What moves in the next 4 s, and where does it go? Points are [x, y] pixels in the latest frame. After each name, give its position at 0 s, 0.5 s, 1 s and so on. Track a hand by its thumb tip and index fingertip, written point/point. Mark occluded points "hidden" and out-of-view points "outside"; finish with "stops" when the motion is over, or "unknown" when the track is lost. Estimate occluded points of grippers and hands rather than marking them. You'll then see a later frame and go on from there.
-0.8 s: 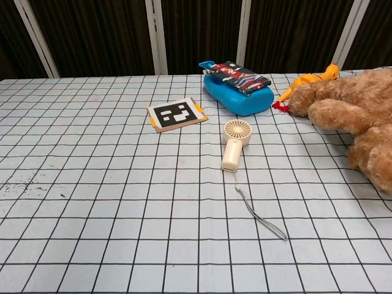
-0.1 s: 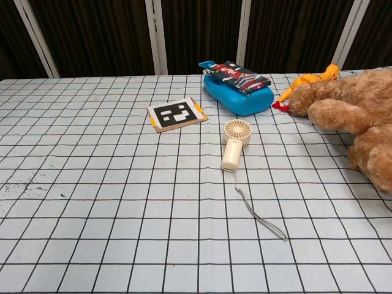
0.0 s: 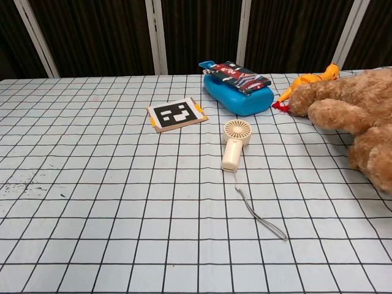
five-fingered robot hand: outside [293, 159]/[263, 132] [278, 158]/[252, 133] [261, 159]/[238, 136] [255, 160]/[234, 137] [255, 166]/[234, 140] [249, 158]/[228, 130] [281, 139]/[255, 100] [339, 137]/[307, 81]

